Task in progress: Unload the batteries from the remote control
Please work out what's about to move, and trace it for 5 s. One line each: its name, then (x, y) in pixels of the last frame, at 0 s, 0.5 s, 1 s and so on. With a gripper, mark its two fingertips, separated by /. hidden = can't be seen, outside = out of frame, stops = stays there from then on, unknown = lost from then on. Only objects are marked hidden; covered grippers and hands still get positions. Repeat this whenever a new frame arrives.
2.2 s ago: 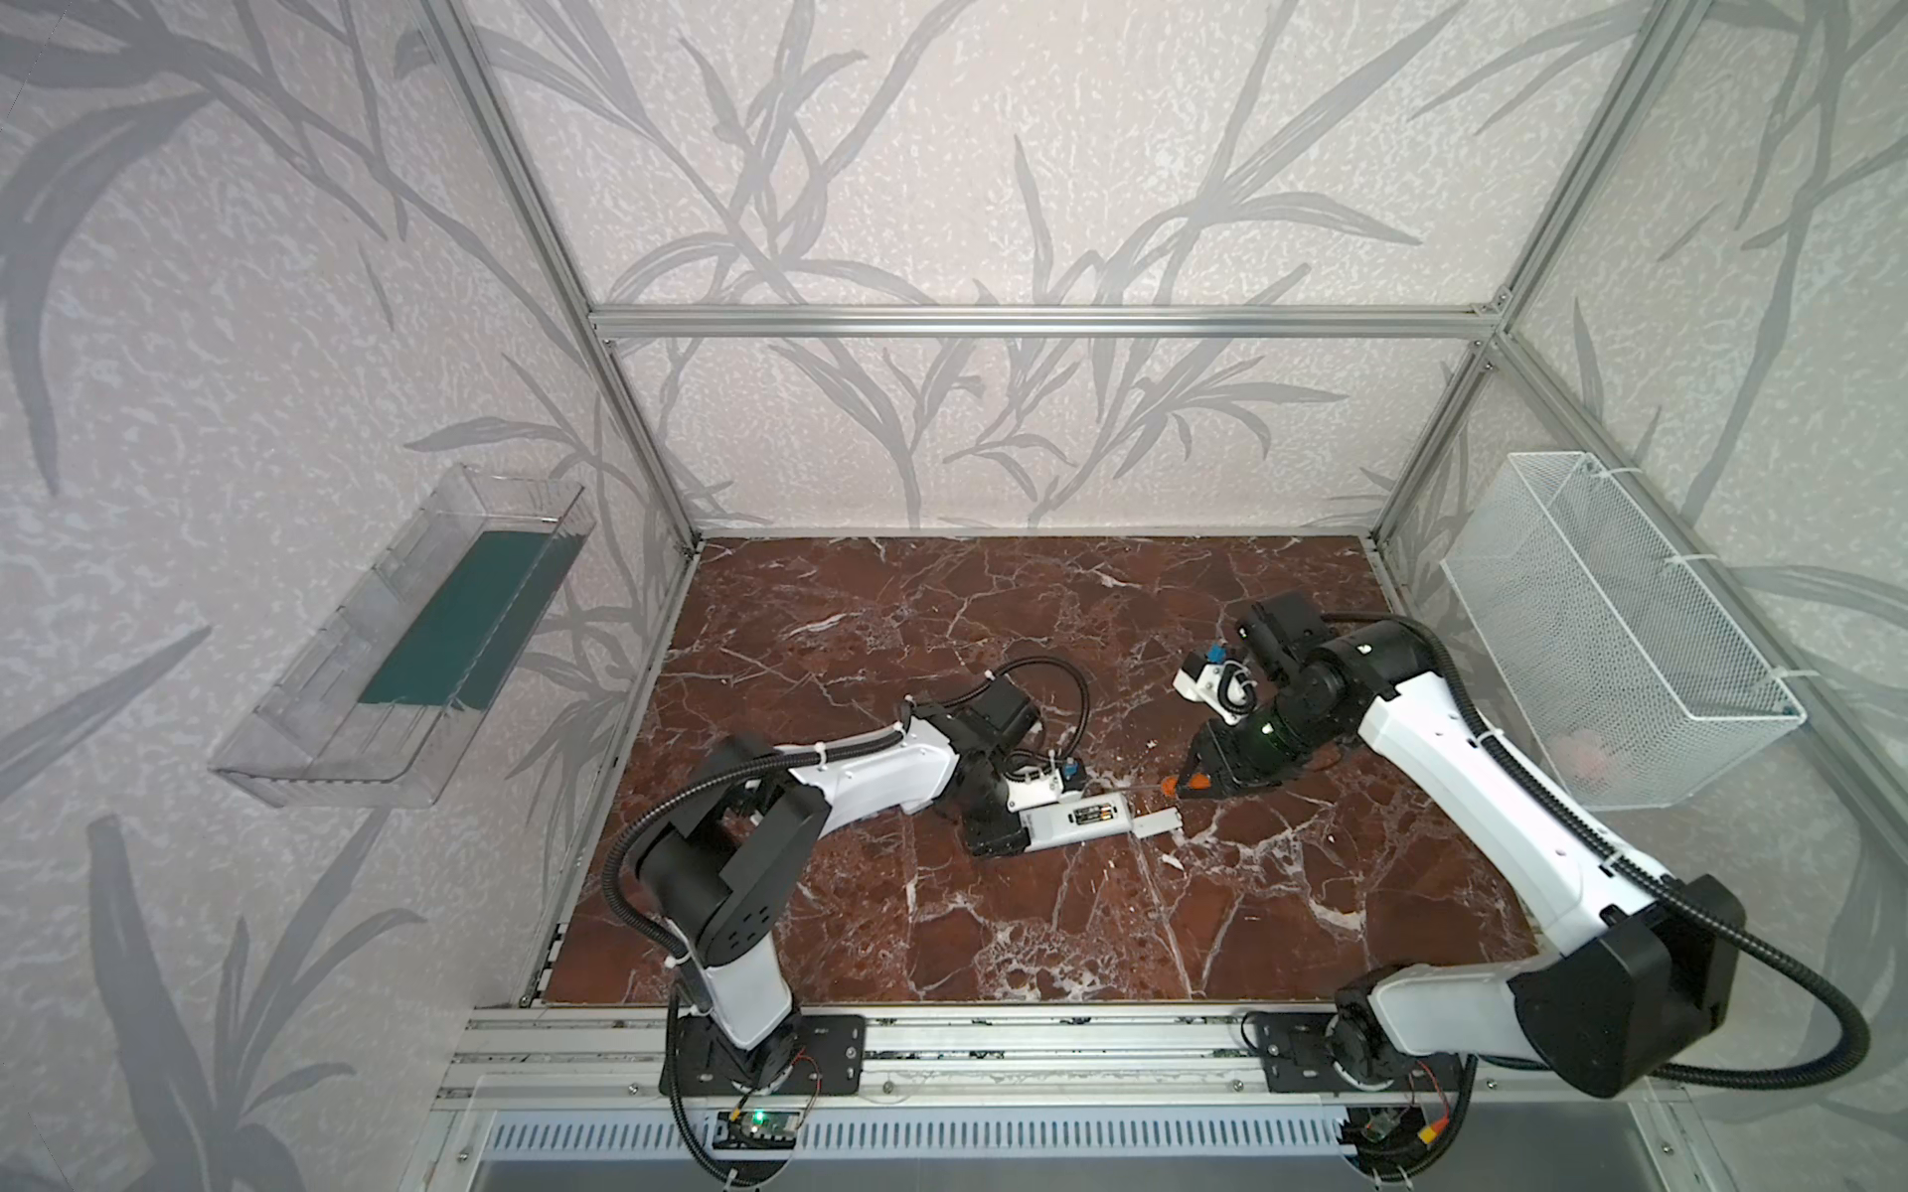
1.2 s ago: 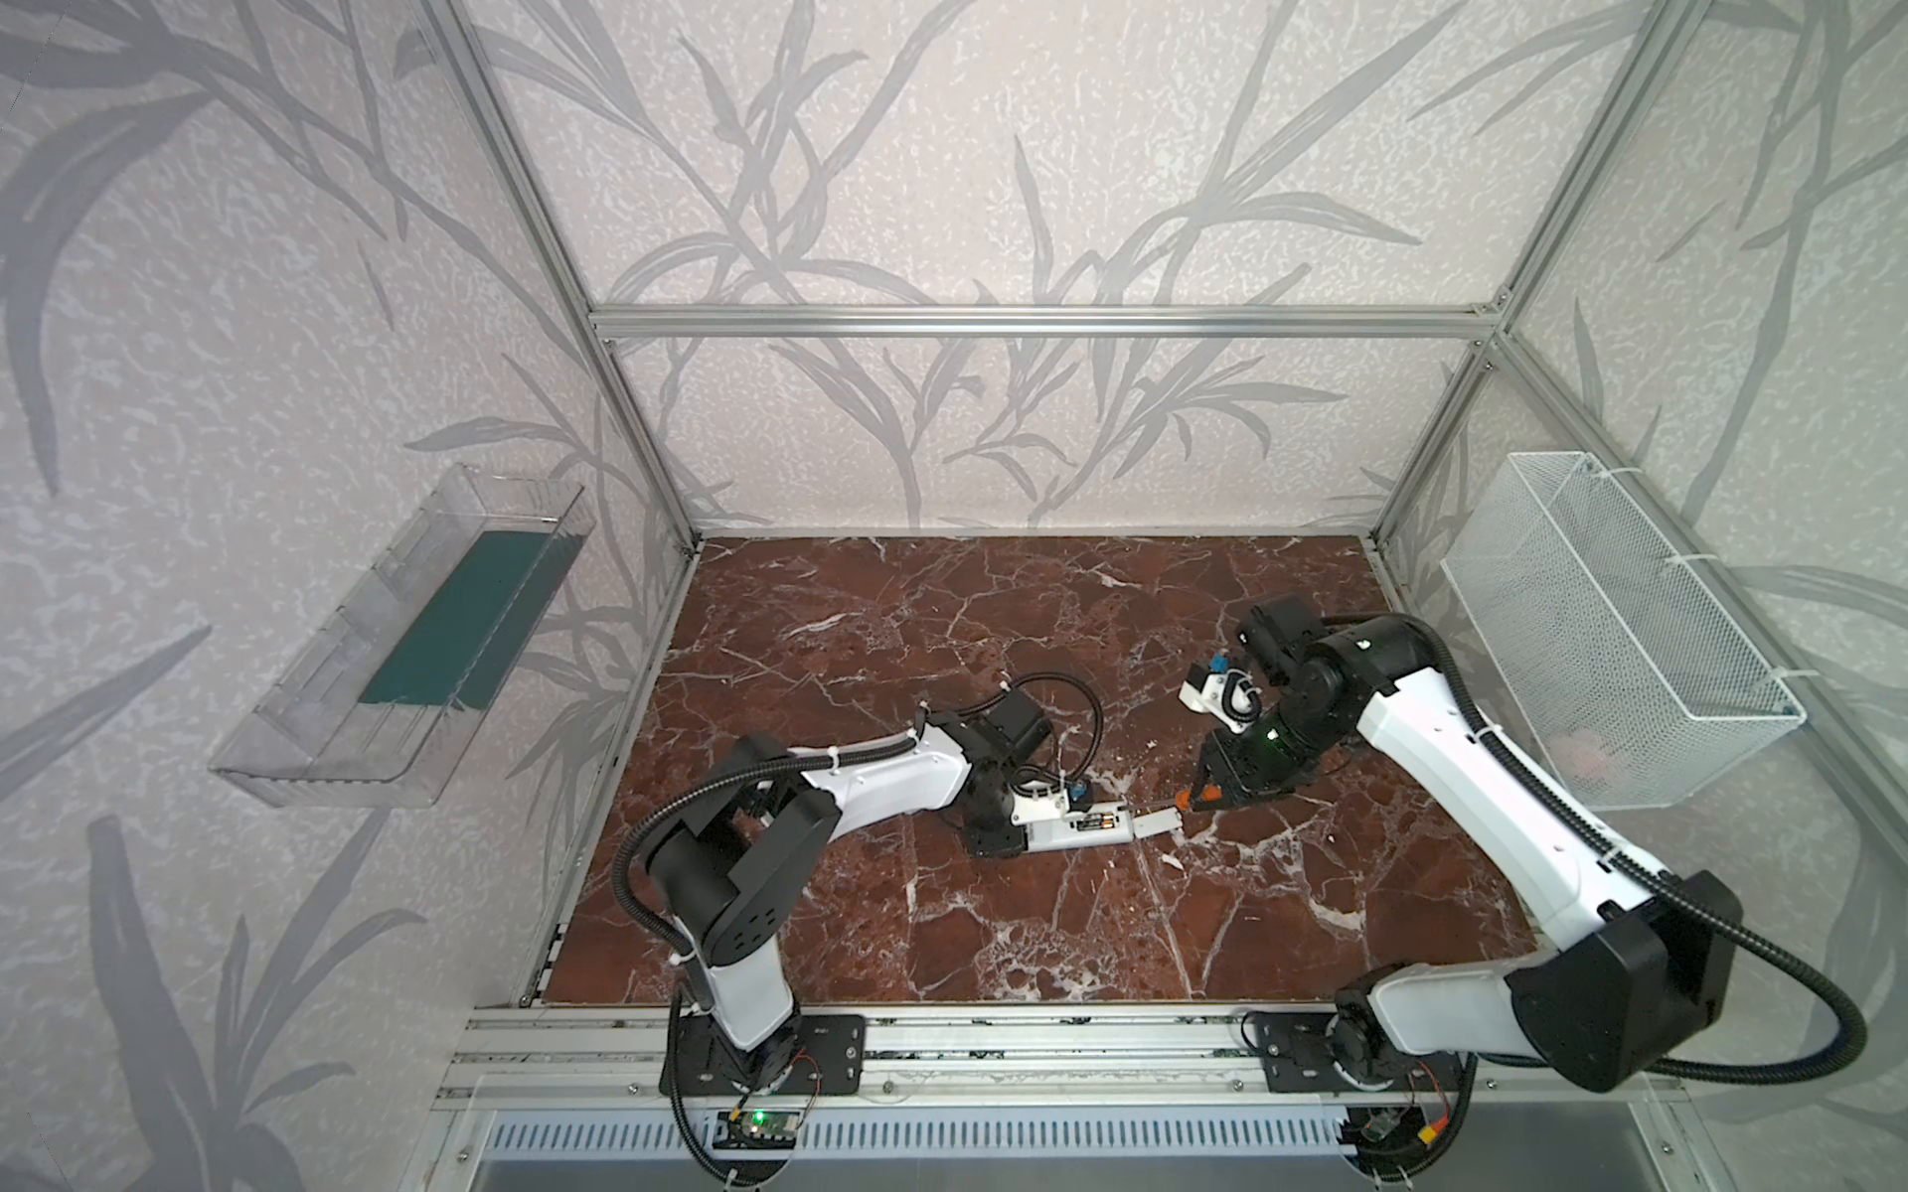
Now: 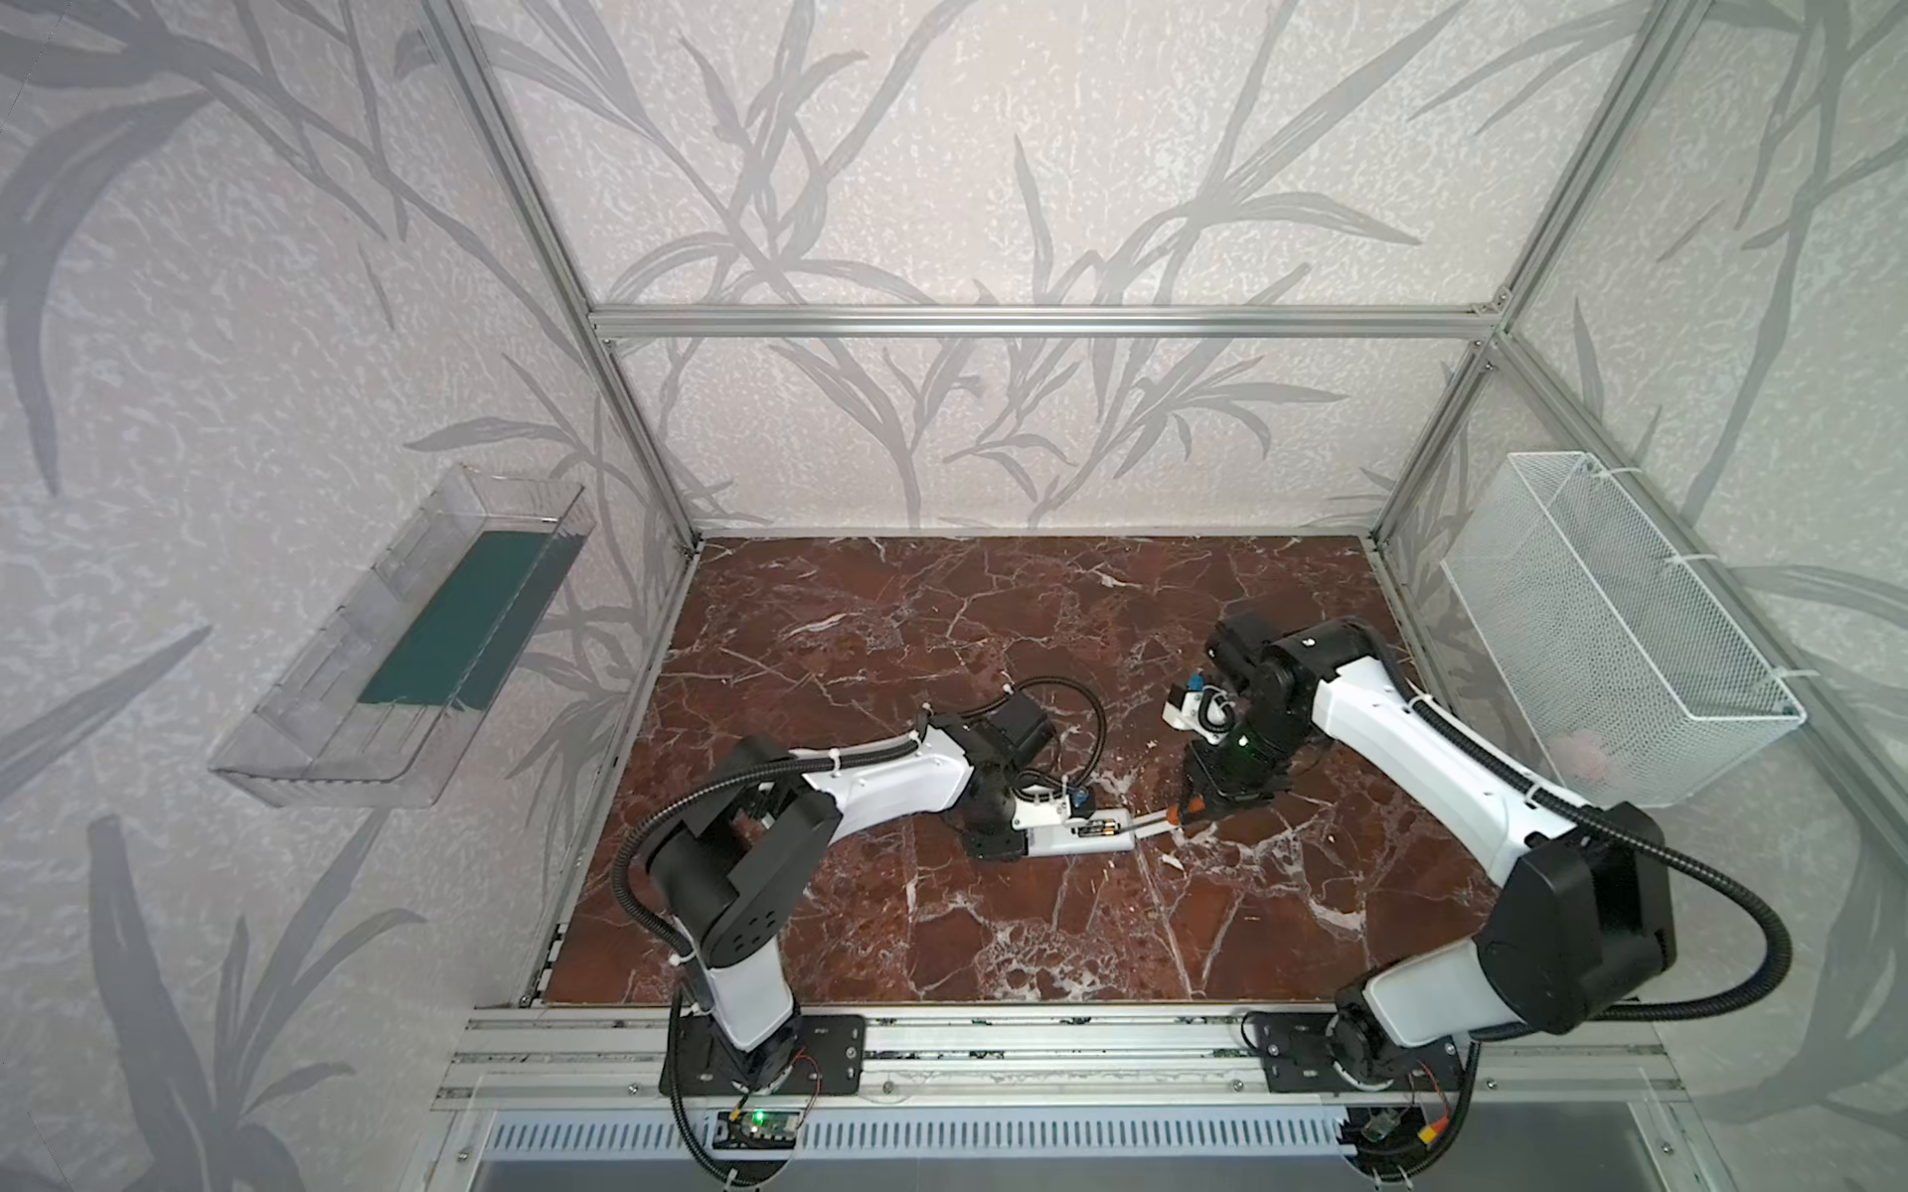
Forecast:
orange-handled screwdriver: (1172, 814) (1171, 815) (1169, 817) (1169, 817) (1160, 808) (1161, 808) (1172, 818) (1172, 824) (1161, 814) (1183, 776) (1240, 751)
robot's right gripper: (1181, 821)/(1202, 818) (1179, 824)/(1199, 821) (1176, 828)/(1196, 827) (1174, 827)/(1194, 826) (1160, 811)/(1178, 810) (1178, 813)/(1197, 810) (1182, 829)/(1203, 827) (1180, 838)/(1200, 836) (1167, 847)/(1185, 850) (1155, 820)/(1171, 823) (1323, 774)/(1348, 782)

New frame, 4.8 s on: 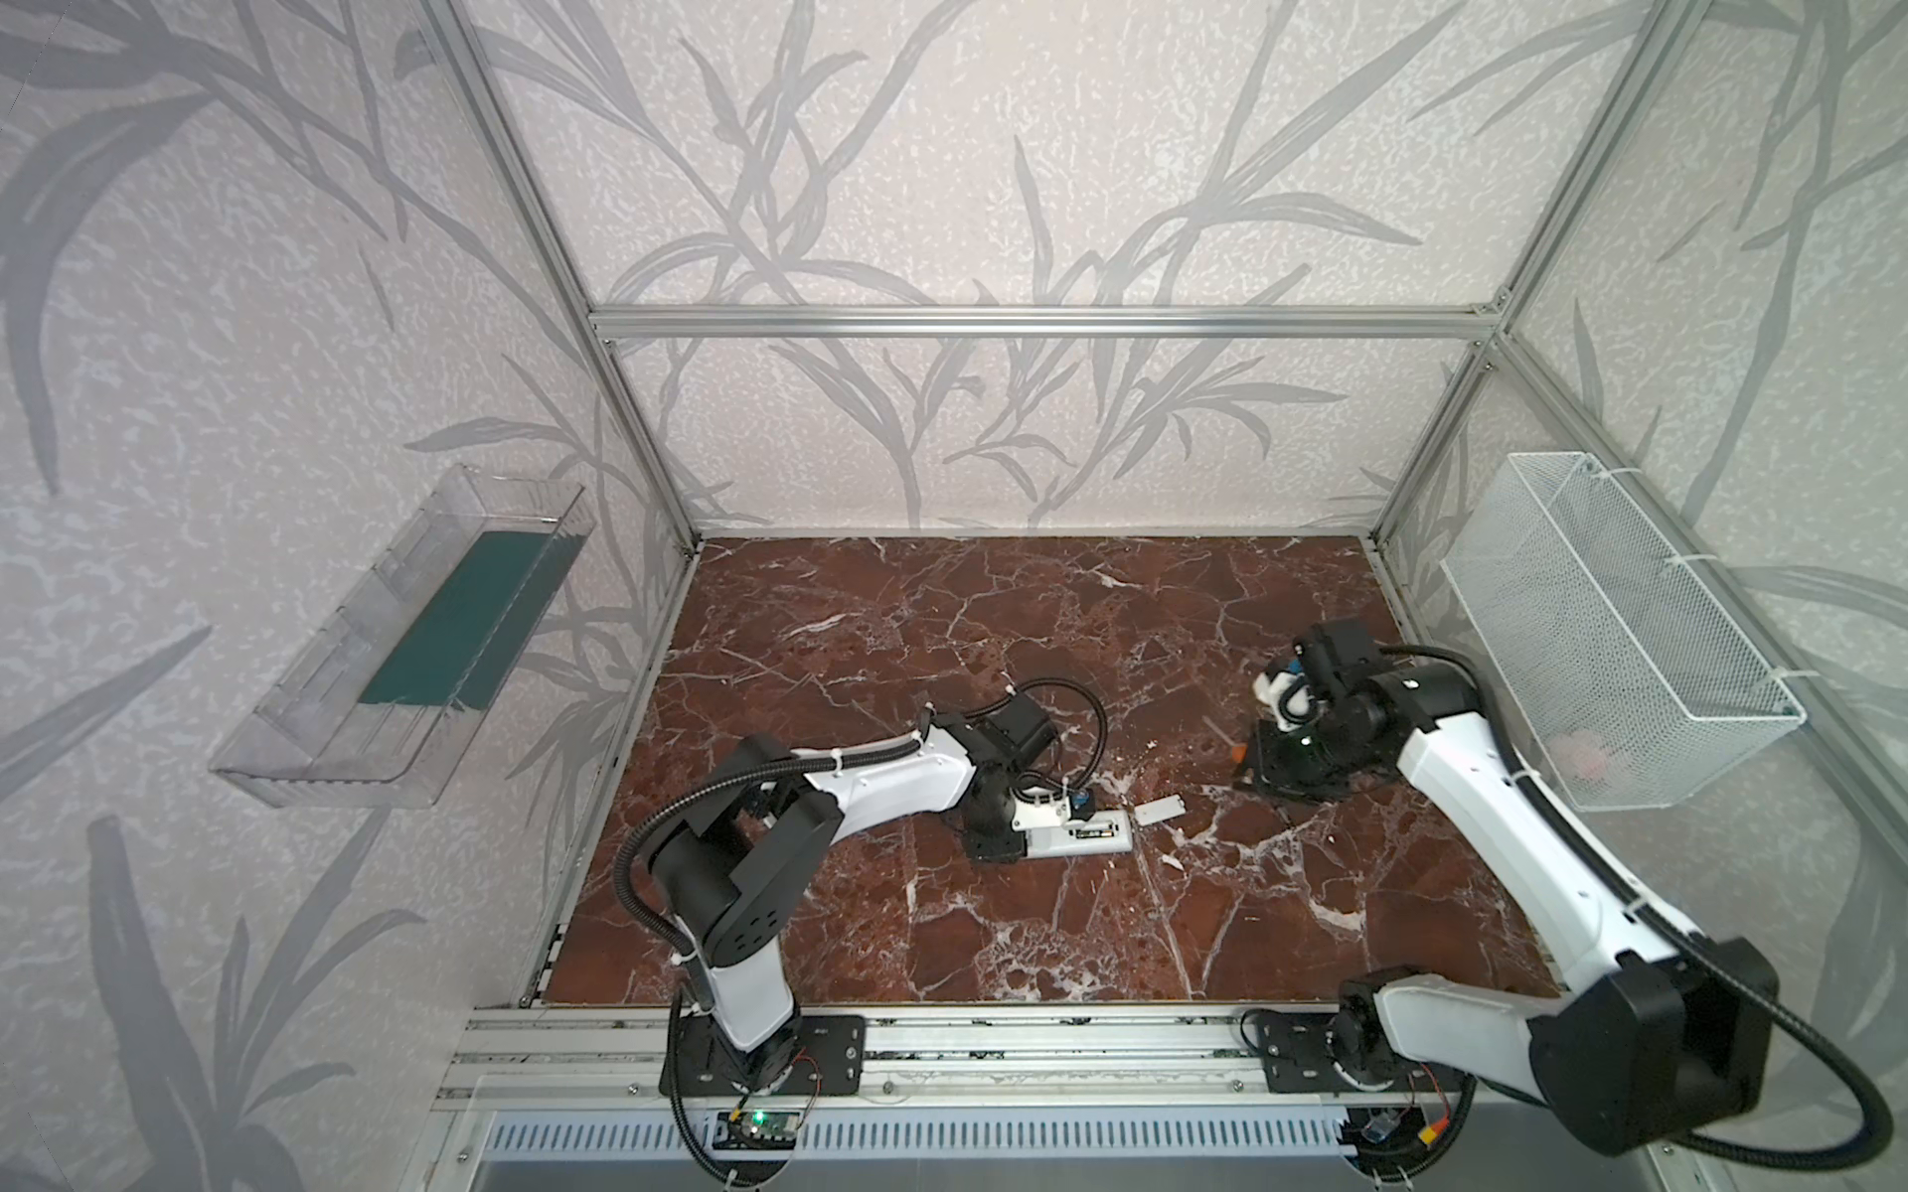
orange-handled screwdriver: (1240, 751) hidden hidden hidden hidden hidden hidden hidden (1219, 754) (1188, 816) (1176, 860)
robot's right gripper: (1234, 784)/(1255, 789) (1351, 807)/(1375, 816) (1337, 801)/(1359, 813) (1319, 800)/(1339, 814) (1368, 758)/(1390, 771) (1397, 770)/(1417, 783) (1386, 772)/(1405, 786) (1364, 751)/(1384, 764) (1216, 775)/(1233, 782) (1188, 866)/(1204, 871) (1177, 909)/(1194, 912)

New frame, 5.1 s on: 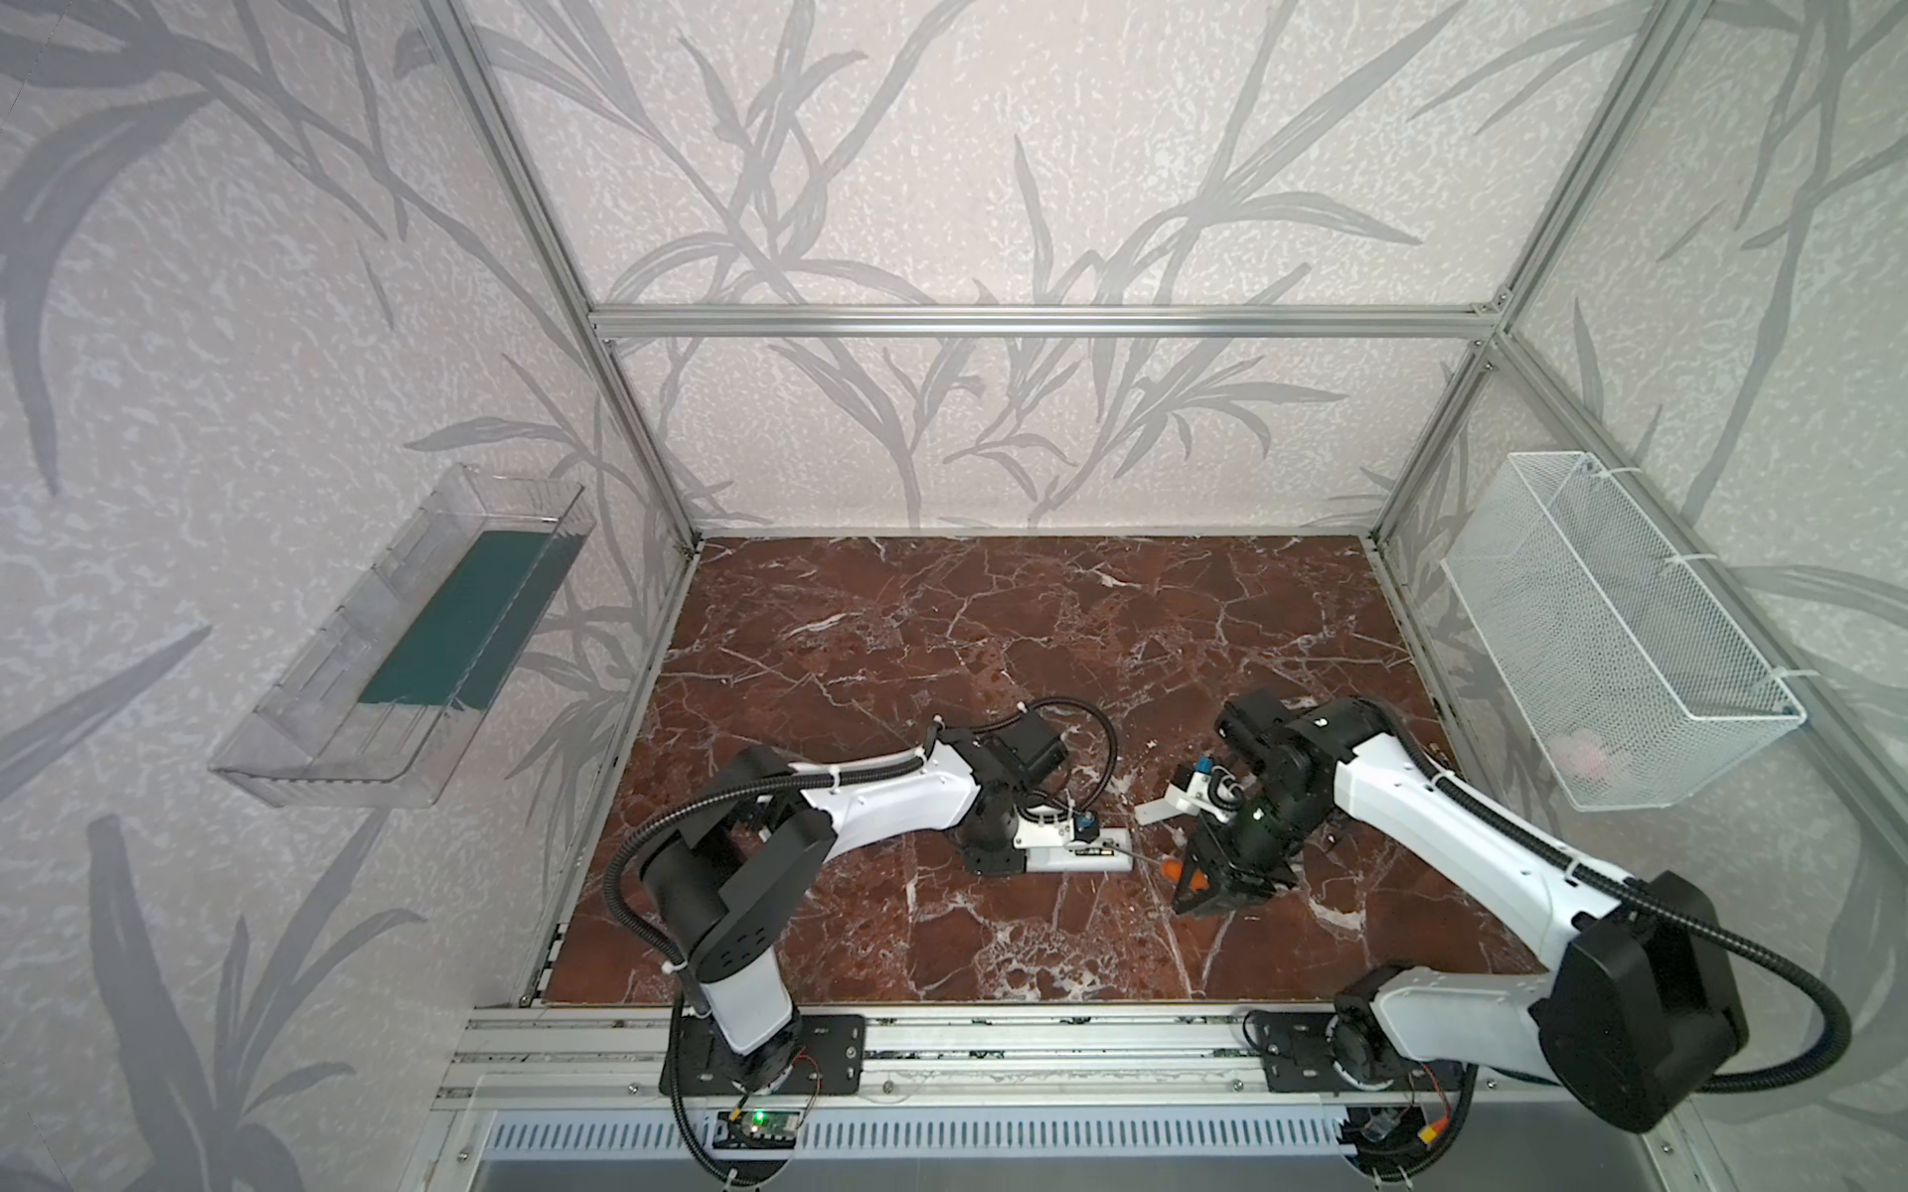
orange-handled screwdriver: (1175, 867) (1165, 871) (1160, 869) (1161, 859) (1163, 849) (1163, 860) (1163, 871) (1151, 885) (1136, 897) (1125, 906) (1108, 885)
robot's left gripper: (1007, 837)/(1006, 873) (1006, 836)/(1006, 873) (1006, 829)/(1004, 866) (1004, 816)/(999, 852) (1002, 826)/(997, 863) (1004, 783)/(998, 860) (1004, 755)/(1003, 829) (1025, 731)/(1028, 801) (1026, 740)/(1035, 807) (1039, 721)/(1053, 786) (955, 709)/(1005, 756)
robot's right gripper: (1175, 911)/(1193, 914) (1170, 916)/(1188, 920) (1170, 921)/(1188, 926) (1161, 921)/(1179, 929) (1169, 894)/(1187, 900) (1178, 892)/(1196, 898) (1170, 904)/(1188, 910) (1155, 931)/(1173, 935) (1141, 940)/(1158, 943) (1134, 952)/(1151, 952) (1118, 933)/(1134, 933)

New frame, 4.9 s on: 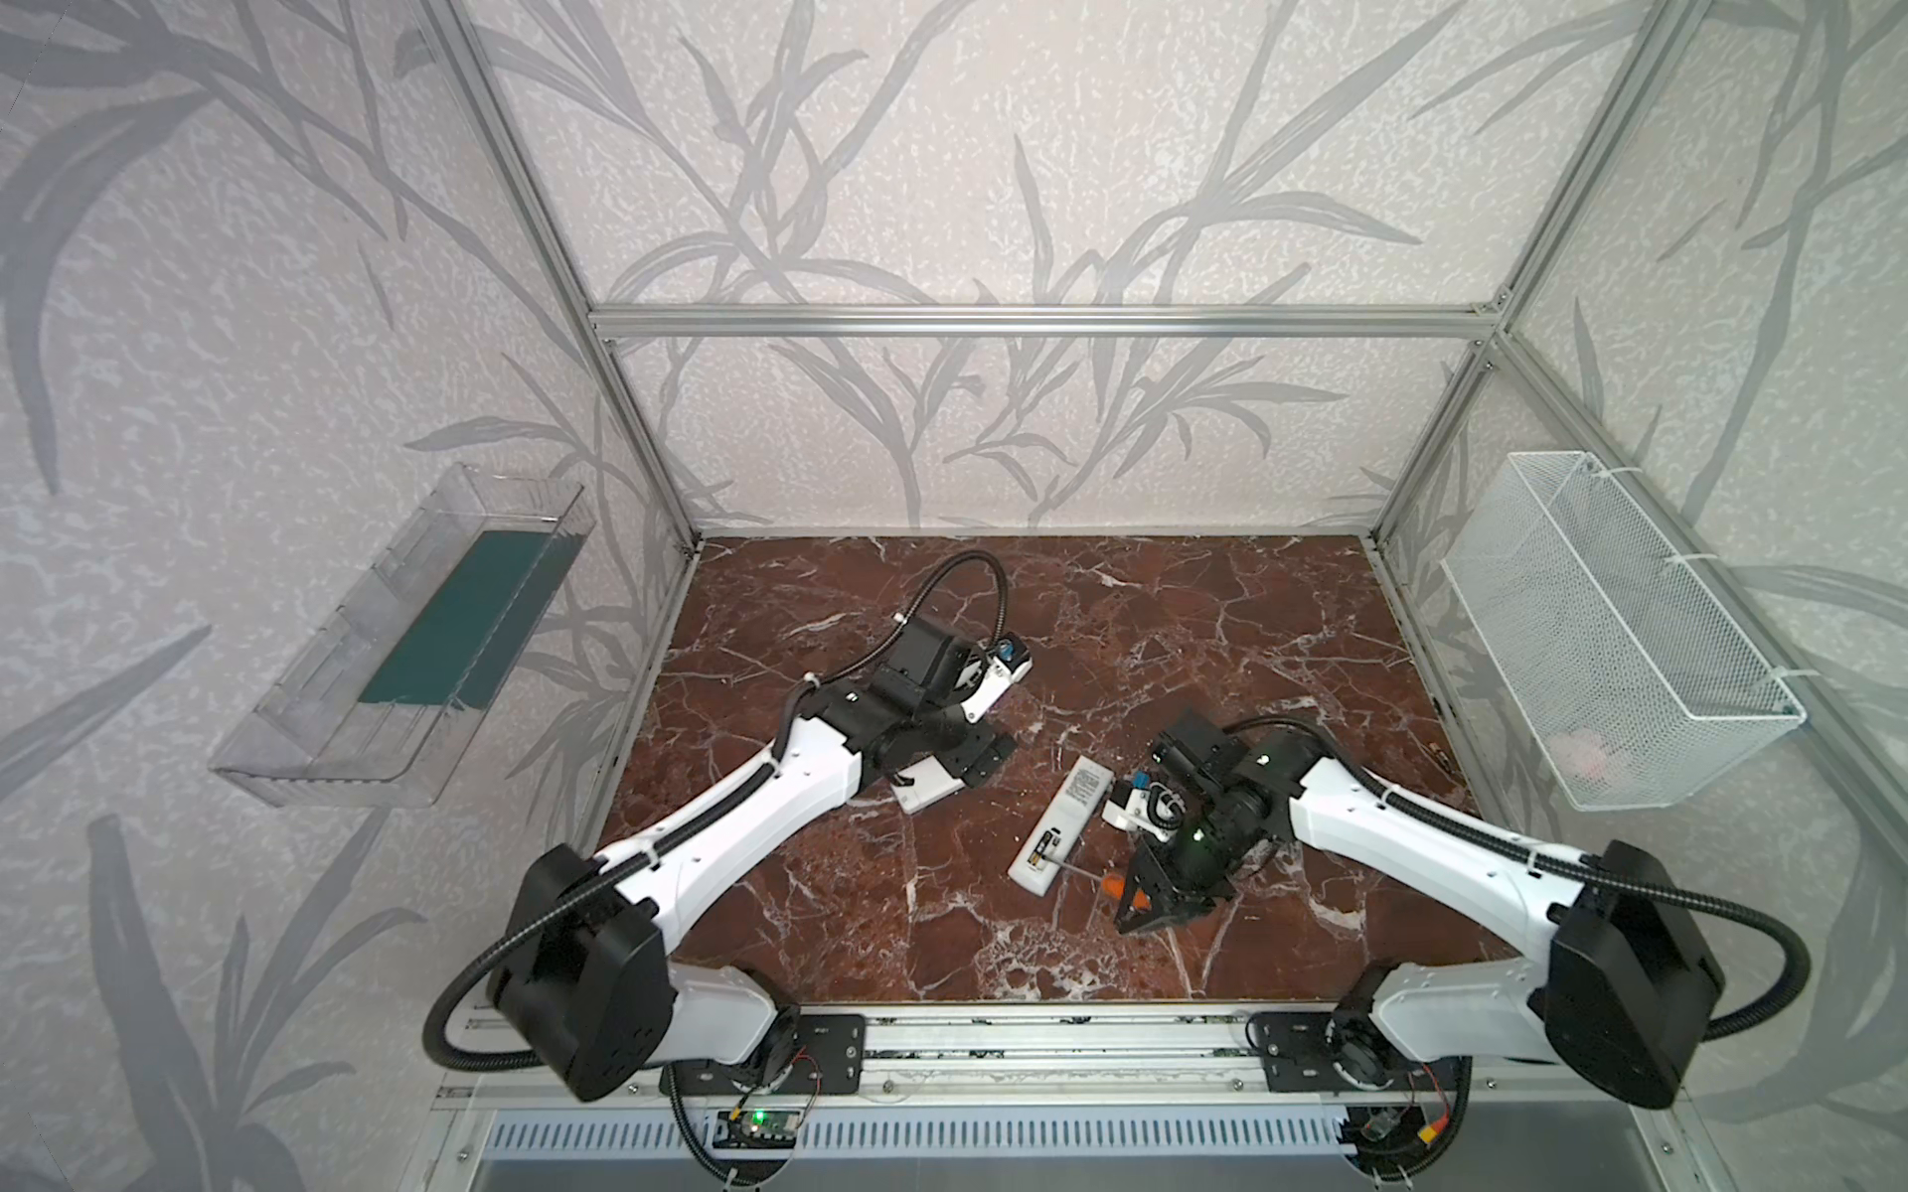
orange-handled screwdriver: (1109, 885) (1103, 888) (1104, 895) (1105, 904) (1099, 885) (1095, 842) (1091, 798) (1088, 770) (1085, 764) (1080, 760) (1095, 770)
robot's left gripper: (965, 699)/(1012, 750) (929, 736)/(984, 767) (946, 744)/(998, 770) (969, 770)/(1016, 789) (975, 772)/(1018, 791) (1001, 751)/(1041, 759) (1041, 715)/(1060, 697) (1062, 686)/(1062, 685) (1047, 687)/(1047, 687) (1032, 689)/(1033, 688) (1029, 685)/(1030, 683)
robot's right gripper: (1118, 931)/(1135, 931) (1112, 934)/(1129, 934) (1114, 947)/(1130, 947) (1109, 956)/(1123, 954) (1116, 934)/(1131, 930) (1112, 893)/(1126, 887) (1084, 839)/(1097, 833) (1080, 822)/(1093, 815) (1090, 793)/(1117, 786) (1091, 795)/(1114, 793) (1106, 788)/(1119, 786)

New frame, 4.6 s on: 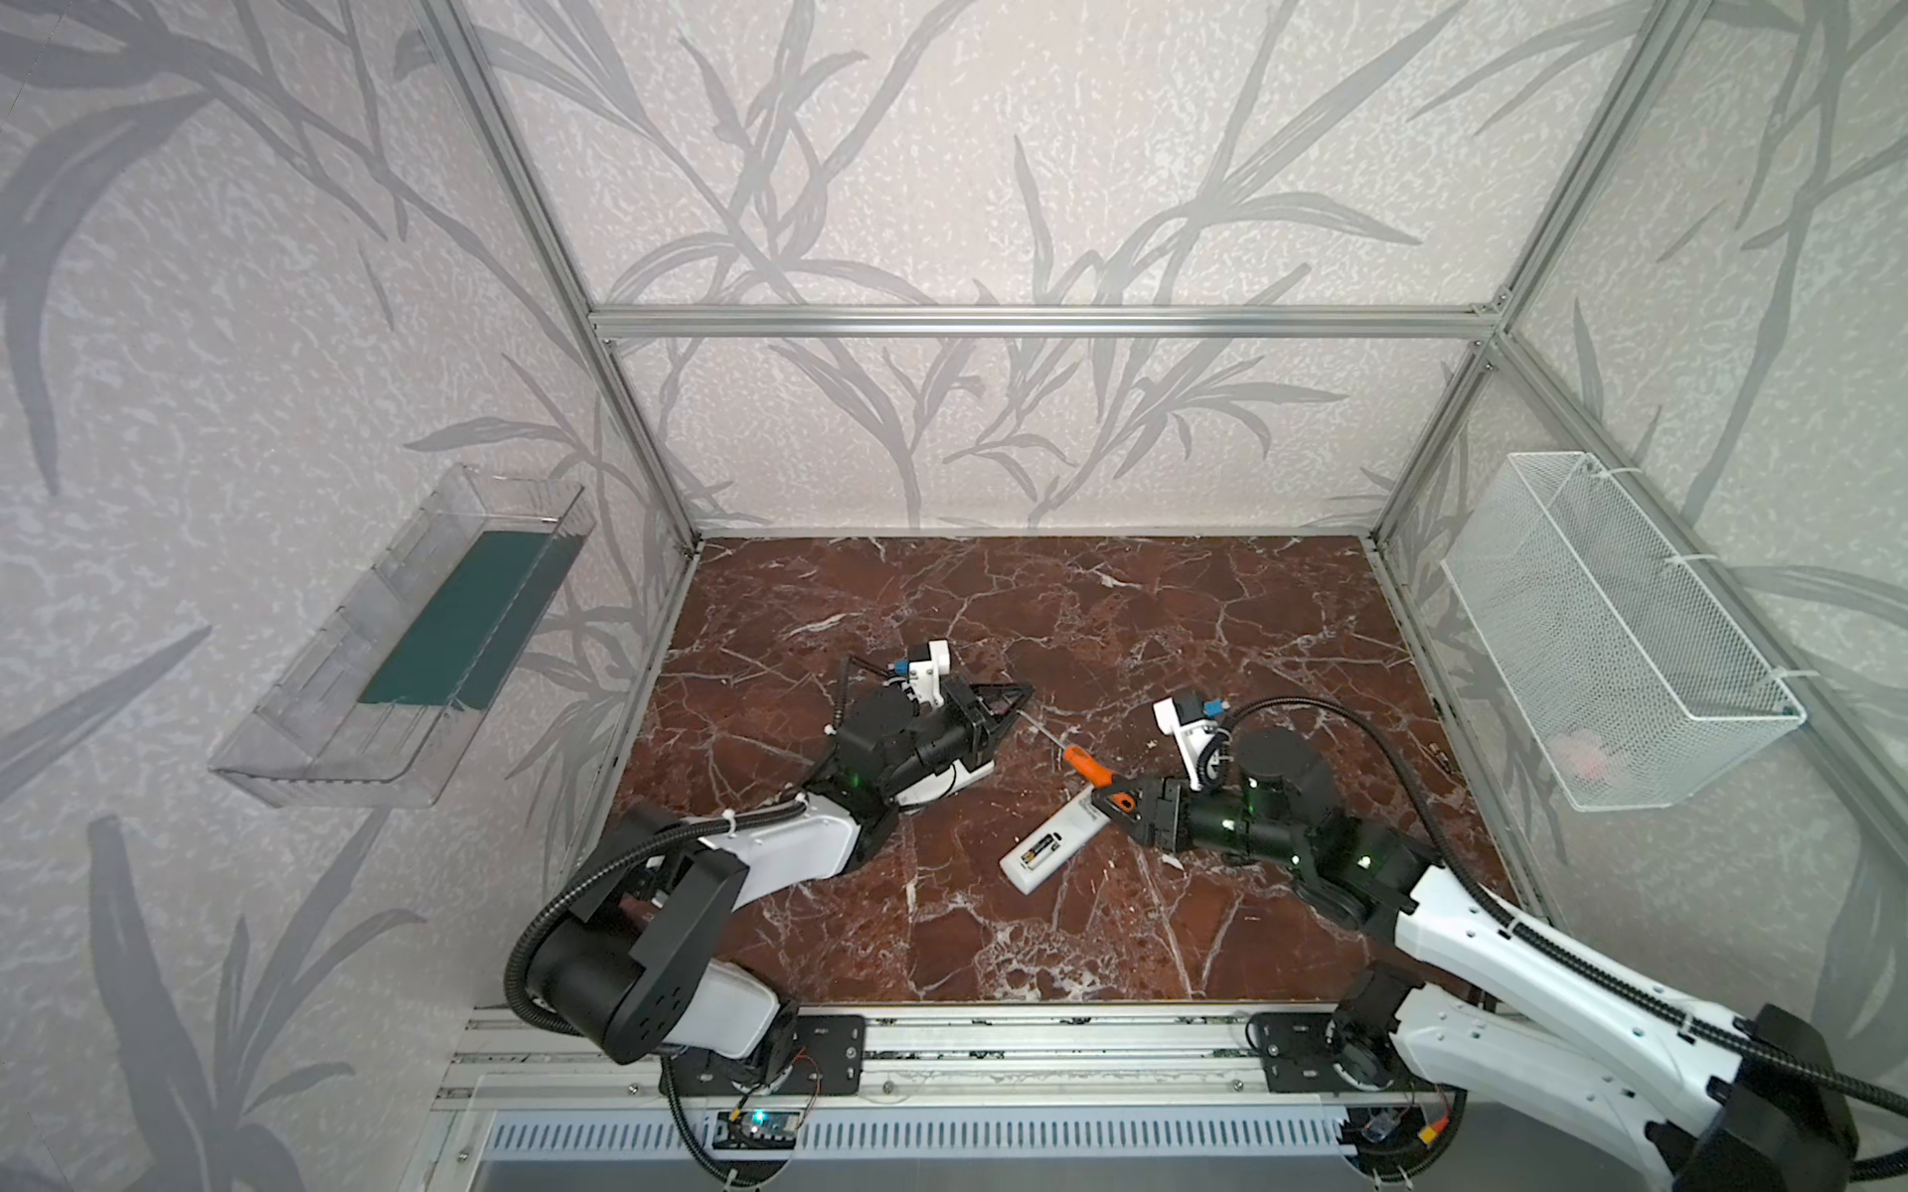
orange-handled screwdriver: (1079, 760) (1097, 772) (1115, 784) (1150, 866) (1134, 889) (1109, 869) (1102, 858) (1103, 855) (1103, 872) (1103, 868) (1103, 853)
robot's left gripper: (1031, 689)/(1031, 688) (1030, 686)/(1031, 685) (967, 685)/(996, 666) (956, 733)/(993, 723) (959, 739)/(995, 731) (965, 755)/(998, 746) (976, 762)/(1009, 753) (1013, 786)/(1042, 780) (1028, 800)/(1056, 793) stops
robot's right gripper: (1092, 796)/(1114, 795) (1107, 790)/(1121, 787) (1138, 814)/(1159, 810) (1183, 897)/(1206, 889) (1166, 913)/(1189, 903) (1127, 878)/(1150, 870) (1123, 873)/(1146, 865) (1123, 875)/(1146, 868) (1131, 900)/(1151, 893) (1132, 891)/(1153, 883) (1130, 875)/(1151, 866)

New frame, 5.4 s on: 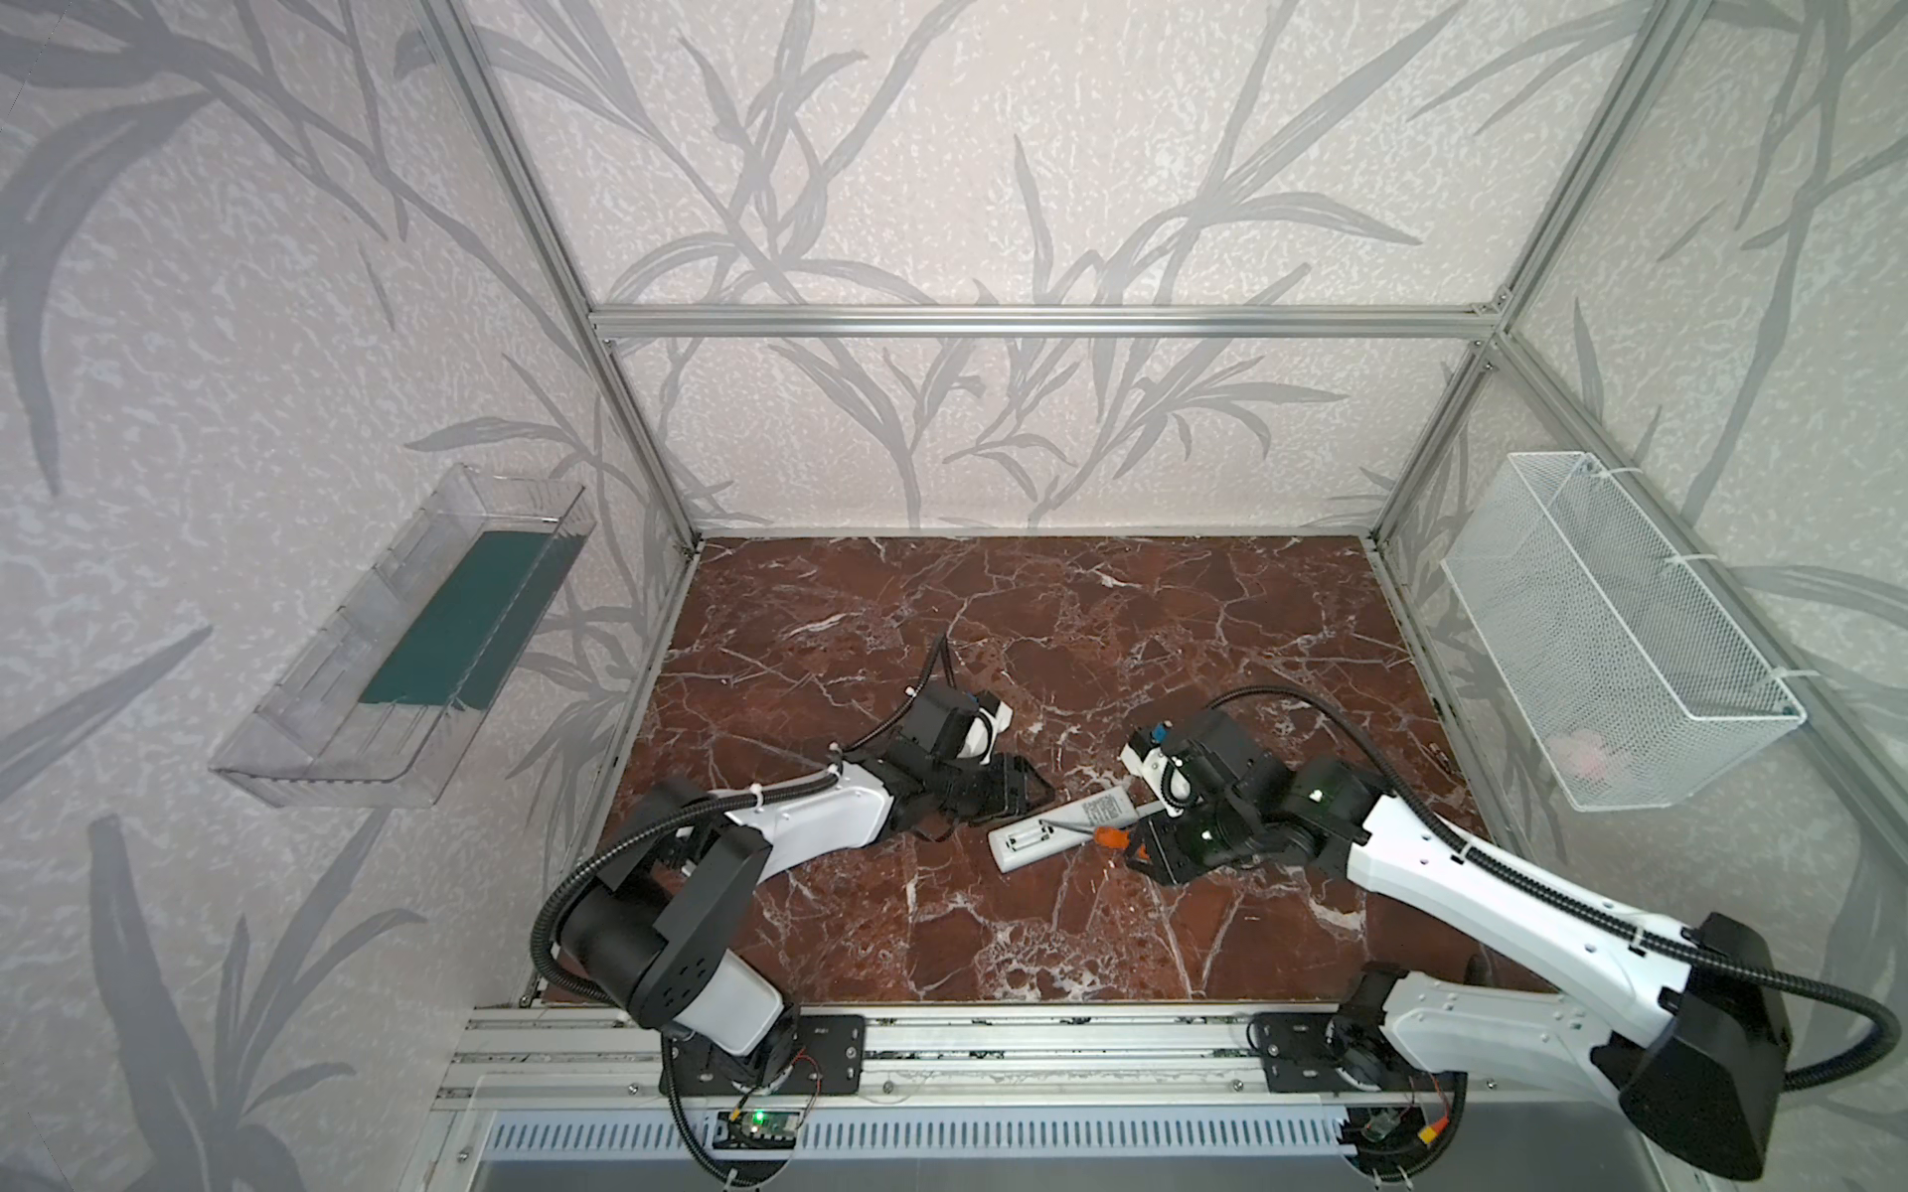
orange-handled screwdriver: (1106, 837) (1101, 815) (1092, 780) (1083, 754) (1082, 762) (1110, 744) (1117, 729) stops
robot's left gripper: (1026, 803)/(1054, 796) (986, 768)/(1023, 762) (939, 746)/(986, 752) (936, 725)/(979, 713) (911, 742)/(946, 720) (920, 742)/(953, 720) (922, 740)/(954, 718) (921, 748)/(954, 726) (941, 730)/(992, 748) (911, 765)/(963, 797) (904, 784)/(949, 814)
robot's right gripper: (1128, 858)/(1149, 850) (1124, 841)/(1145, 833) (1117, 809)/(1138, 801) (1103, 779)/(1123, 772) (1098, 793)/(1117, 786) (1135, 756)/(1156, 754) (1129, 757)/(1151, 752) (1119, 768)/(1167, 754) (1116, 746)/(1165, 735) stops

